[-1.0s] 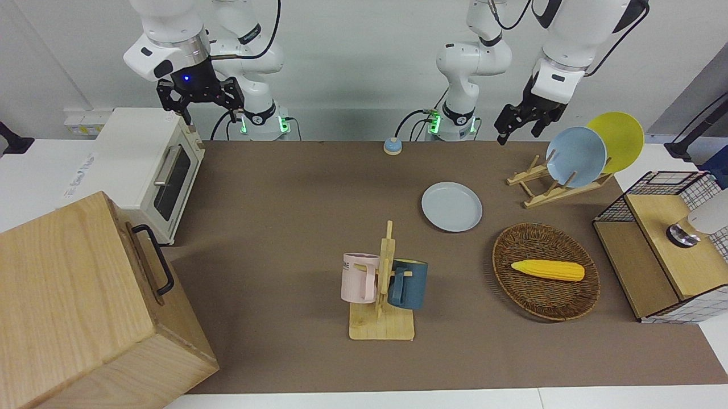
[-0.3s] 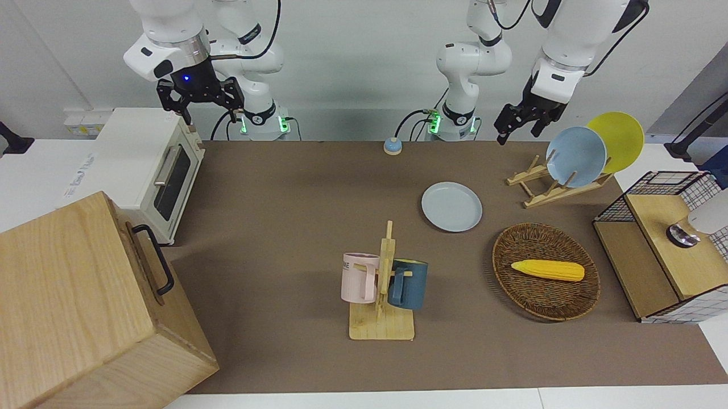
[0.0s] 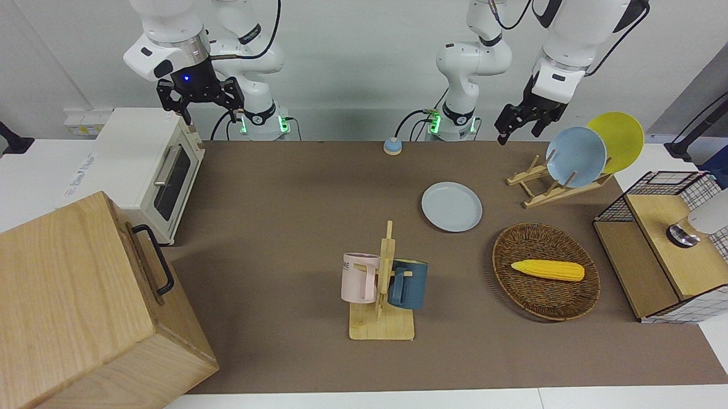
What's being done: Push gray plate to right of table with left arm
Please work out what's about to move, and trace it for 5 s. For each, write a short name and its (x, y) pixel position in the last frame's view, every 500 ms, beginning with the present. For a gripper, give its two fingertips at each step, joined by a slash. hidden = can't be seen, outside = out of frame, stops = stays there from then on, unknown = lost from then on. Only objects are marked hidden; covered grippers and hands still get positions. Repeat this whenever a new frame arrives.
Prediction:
gray plate: (452, 207) (452, 207) (452, 207) (452, 207) (452, 207) (452, 207) (452, 207) (452, 207) (451, 207) (444, 208) (415, 206)
right gripper: (502, 144)/(536, 136) (501, 145)/(535, 137) (496, 151)/(530, 144) (487, 169)/(509, 163) (479, 186)/(488, 182) (472, 198)/(476, 197) (470, 203)/(474, 203) (470, 204)/(475, 206) (469, 204)/(474, 207) (464, 203)/(469, 206) (436, 201)/(441, 203)

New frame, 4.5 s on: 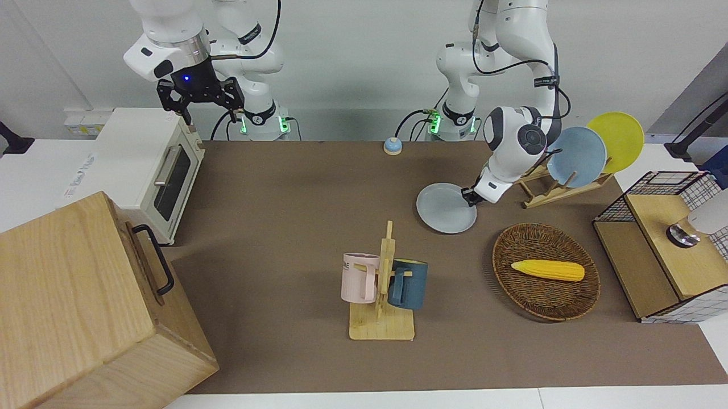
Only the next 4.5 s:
gray plate: (446, 208) (417, 206) (388, 205) (361, 203) (341, 201) (320, 202) stops
right gripper: (466, 203)/(471, 206) (438, 201)/(443, 204) (409, 199)/(414, 202) (381, 196)/(387, 199) (361, 195)/(367, 199) (342, 194)/(347, 199) (334, 196)/(350, 198) (360, 190)/(384, 190) (419, 175)/(450, 175) (478, 160)/(515, 159)

